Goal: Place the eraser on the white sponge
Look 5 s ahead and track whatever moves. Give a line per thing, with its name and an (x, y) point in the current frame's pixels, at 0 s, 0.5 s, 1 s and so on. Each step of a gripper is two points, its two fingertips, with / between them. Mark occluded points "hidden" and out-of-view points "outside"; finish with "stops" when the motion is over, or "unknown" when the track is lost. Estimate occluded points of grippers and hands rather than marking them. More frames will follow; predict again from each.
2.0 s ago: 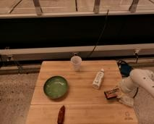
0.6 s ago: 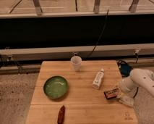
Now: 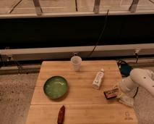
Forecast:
black and orange eraser: (112, 94) (112, 94) (112, 94) (111, 94) (111, 94) (111, 94) (111, 94) (113, 93) (117, 94) (120, 95) (120, 95)
robot's right gripper: (116, 94)/(113, 87) (116, 93)/(113, 88) (116, 93)/(113, 87) (116, 93)/(113, 88) (115, 93)/(113, 88) (115, 93)/(113, 88) (115, 93)/(113, 88) (116, 90)/(115, 89) (123, 92)/(120, 88) (129, 99)/(121, 85) (128, 98)/(120, 85)

